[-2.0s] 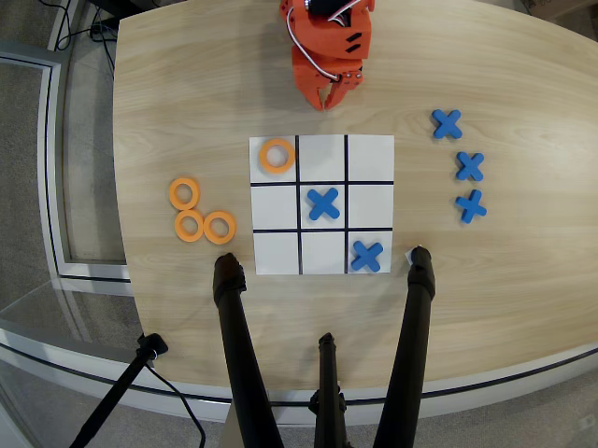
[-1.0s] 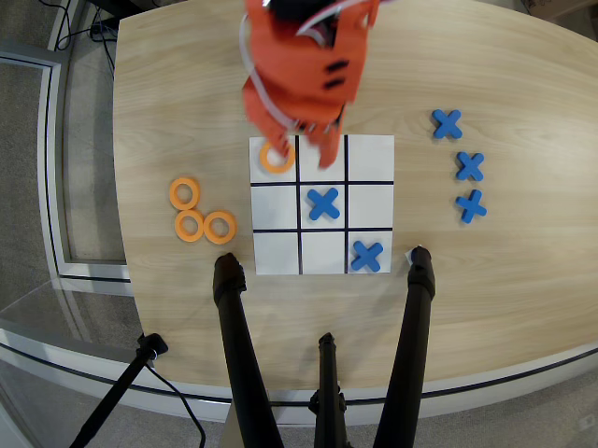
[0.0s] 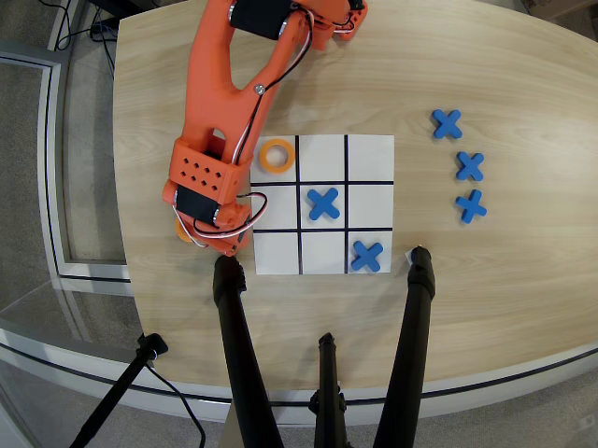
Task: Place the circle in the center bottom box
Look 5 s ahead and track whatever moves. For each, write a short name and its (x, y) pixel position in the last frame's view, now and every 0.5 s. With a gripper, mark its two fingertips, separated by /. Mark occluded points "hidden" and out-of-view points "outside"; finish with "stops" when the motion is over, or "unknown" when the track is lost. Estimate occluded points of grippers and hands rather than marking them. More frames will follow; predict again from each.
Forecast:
orange ring: hidden hidden hidden hidden hidden hidden hidden (207, 208) (269, 183) (314, 162) (321, 156)
gripper: (221, 233)/(240, 245) (222, 228)/(240, 239) (224, 222)/(241, 233) (228, 211)/(246, 223) (233, 199)/(251, 210) (239, 183)/(257, 195) (244, 184)/(247, 185) (241, 181)/(244, 183) (277, 189)/(282, 191) (342, 151)/(346, 151) (335, 154)/(339, 154)

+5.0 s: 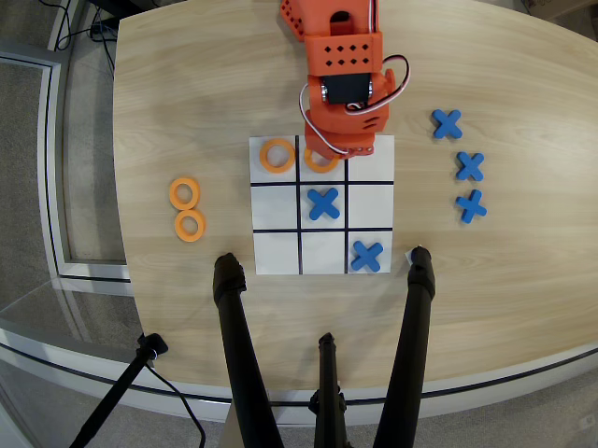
gripper: (335, 154)/(339, 154) (335, 155)/(338, 155) (332, 155)/(346, 155) (331, 165)/(349, 166) (338, 113)/(354, 112) (337, 112)/(337, 112) (281, 95)/(281, 95) (239, 23)/(239, 23) stops

